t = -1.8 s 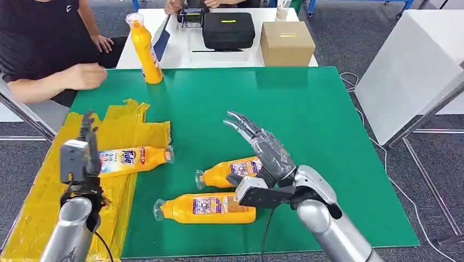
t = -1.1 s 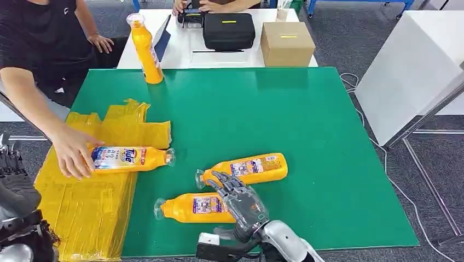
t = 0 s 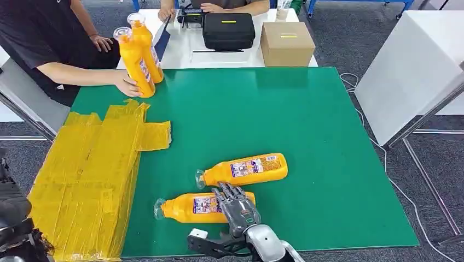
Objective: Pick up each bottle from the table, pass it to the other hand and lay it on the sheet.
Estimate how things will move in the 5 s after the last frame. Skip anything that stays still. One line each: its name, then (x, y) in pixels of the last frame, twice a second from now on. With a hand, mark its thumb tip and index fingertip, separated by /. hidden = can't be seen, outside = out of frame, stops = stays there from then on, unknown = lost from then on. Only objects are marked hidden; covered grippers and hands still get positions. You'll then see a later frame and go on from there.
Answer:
orange detergent bottle: (207, 208) (210, 208) (210, 208) (210, 206) (209, 204) (206, 177) (205, 147) (168, 85) (132, 103) (122, 131) (116, 155)
left robot hand: (9, 190)/(1, 149) outside outside outside outside (4, 168)/(1, 130) (49, 162)/(26, 129) (99, 156)/(75, 117) (115, 144)/(90, 102) (106, 146)/(83, 103) (99, 148)/(81, 106)
right robot hand: (221, 233)/(213, 189) (229, 229)/(222, 192) (228, 228)/(223, 193) (231, 228)/(225, 192) (231, 226)/(226, 190) (226, 209)/(225, 166) (226, 185)/(230, 138) (199, 127)/(201, 84) (164, 141)/(169, 96) (159, 166)/(158, 120) (157, 187)/(150, 141)
human hand (person in black shirt) on the left: (132, 77)/(139, 88) (121, 62)/(126, 78) outside outside (62, 2)/(50, 1) outside outside outside outside outside outside
human hand (person in grey shirt) on the left: (174, 12)/(171, 20) (171, 12)/(167, 20) (175, 16)/(172, 23) (175, 19)/(171, 26) (174, 20)/(171, 28) outside outside outside outside outside (165, 4)/(160, 7)

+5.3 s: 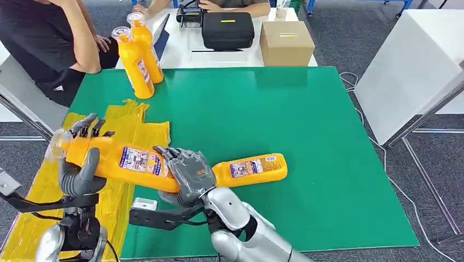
orange detergent bottle: (122, 161) (122, 164) (110, 154) (109, 150) (110, 152) (106, 154) (98, 153) (85, 150) (85, 152) (128, 172) (139, 174)
left robot hand: (94, 148)/(94, 115) (107, 162)/(99, 123) (115, 161)/(109, 117) (117, 154)/(113, 116) (118, 153)/(116, 122) (116, 155)/(112, 125) (109, 151)/(101, 123) (94, 156)/(92, 123) (92, 165)/(95, 130) (136, 185)/(142, 155) (144, 188)/(151, 158)
right robot hand: (160, 193)/(154, 148) (162, 194)/(154, 148) (157, 186)/(147, 138) (155, 183)/(147, 134) (156, 186)/(148, 135) (157, 187)/(155, 135) (162, 184)/(174, 129) (179, 164)/(190, 111) (191, 147)/(203, 96) (192, 142)/(204, 90) (200, 143)/(213, 90)
human hand (person in grey shirt) on the left: (145, 9)/(138, 7) (151, 19)/(146, 25) (151, 20)/(146, 26) (149, 20)/(144, 26) outside outside outside outside outside outside outside

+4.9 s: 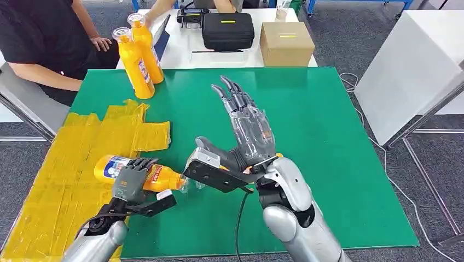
orange detergent bottle: (139, 174) (137, 172) (134, 169) (133, 168) (133, 168) (110, 154) (82, 62) (107, 56) (117, 54) stops
left robot hand: (148, 190)/(157, 160) (126, 180)/(129, 149) (104, 170)/(101, 138) (68, 158)/(58, 125) (23, 158)/(14, 114) (16, 151)/(4, 107) (12, 151)/(1, 124) (5, 152)/(0, 126) (3, 149)/(0, 123) stops
right robot hand: (198, 140)/(212, 86) (209, 156)/(219, 104) (220, 173)/(227, 122) (238, 181)/(244, 136) (270, 180)/(278, 148) (267, 178)/(278, 151) (248, 178)/(245, 150) (241, 179)/(239, 154) (238, 178)/(235, 154) (239, 178)/(236, 152) (241, 179)/(240, 151)
human hand (person in black shirt) on the left: outside outside outside (83, 75)/(94, 84) (120, 151)/(109, 171) (97, 133)/(88, 161) (84, 68)/(106, 78) (105, 65)/(119, 79) (100, 65)/(101, 73) (87, 80)/(88, 87) outside

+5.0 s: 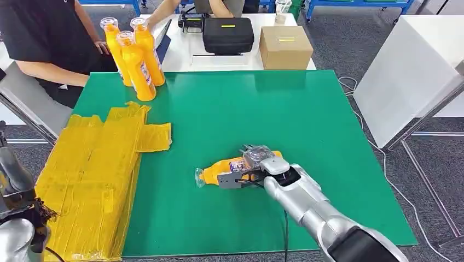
orange detergent bottle: (241, 169) (241, 169) (243, 169) (235, 158) (226, 147) (214, 137) (188, 132) (151, 134) (124, 150) (116, 161) (117, 162)
left robot hand: (4, 148)/(1, 122) (4, 152)/(1, 133) (2, 153)/(0, 135) (21, 167)/(19, 138) (40, 181)/(38, 141) (68, 190)/(65, 141) (135, 183)/(119, 128) (153, 175)/(124, 131) (137, 170)/(107, 122) (122, 165)/(95, 119) (115, 161)/(98, 129)
right robot hand: (241, 179)/(240, 151) (247, 180)/(247, 150) (251, 179)/(252, 152) (245, 175)/(248, 144) (239, 171)/(244, 137) (230, 168)/(237, 130) (207, 167)/(216, 125) (180, 163)/(186, 123) (159, 176)/(161, 135) (151, 186)/(153, 145) (150, 186)/(153, 145)
human hand (person in black shirt) on the left: outside outside (111, 56)/(117, 69) (92, 37)/(92, 45) (73, 18)/(68, 20) (59, 2)/(49, 1) (63, 3)/(58, 0) (65, 3)/(61, 0) (63, 3)/(58, 0) stops

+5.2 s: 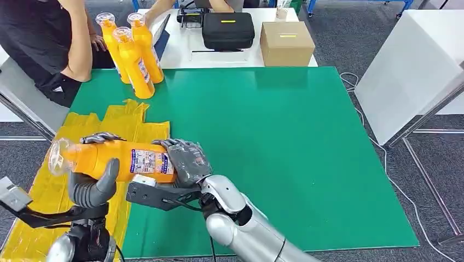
orange detergent bottle: (116, 161) (114, 158) (109, 153) (102, 149) (100, 149) (100, 150) (102, 152) (98, 148) (82, 147) (80, 139) (101, 147)
left robot hand: (115, 159)/(102, 135) (112, 157)/(101, 131) (112, 156)/(95, 121) (113, 157)/(90, 110) (112, 155)/(94, 114) (112, 153)/(97, 116) (115, 154)/(101, 117) (107, 148)/(91, 115) (91, 142)/(70, 118) (95, 133)/(74, 115) (116, 151)/(106, 127)
right robot hand: (149, 185)/(152, 143) (148, 182)/(151, 139) (144, 177)/(148, 134) (138, 172)/(142, 130) (136, 172)/(139, 130) (136, 174)/(139, 126) (138, 177)/(142, 123) (147, 170)/(151, 119) (173, 153)/(176, 104) (203, 140)/(207, 90) (221, 138)/(224, 88)
human hand (person in black shirt) on the left: (62, 3)/(57, 0) outside outside outside (70, 7)/(65, 1) (81, 38)/(89, 47) (82, 79)/(83, 88) outside outside outside outside

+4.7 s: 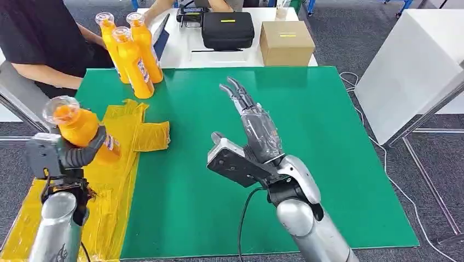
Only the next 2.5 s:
orange detergent bottle: (84, 132) (112, 158) (129, 176) (122, 177) (116, 169) (119, 167)
left robot hand: (102, 127)/(81, 110) (125, 166)/(123, 139) (141, 193)/(150, 160) (138, 193)/(147, 163) (136, 185)/(134, 147) (137, 183)/(134, 146)
right robot hand: (215, 135)/(220, 85) (225, 140)/(227, 89) (229, 142)/(229, 91) (221, 142)/(220, 91) (217, 149)/(213, 96) (217, 153)/(214, 99)
human hand (person in black shirt) on the left: outside outside outside (97, 56)/(101, 66) (78, 47)/(92, 51) (81, 100)/(81, 109)

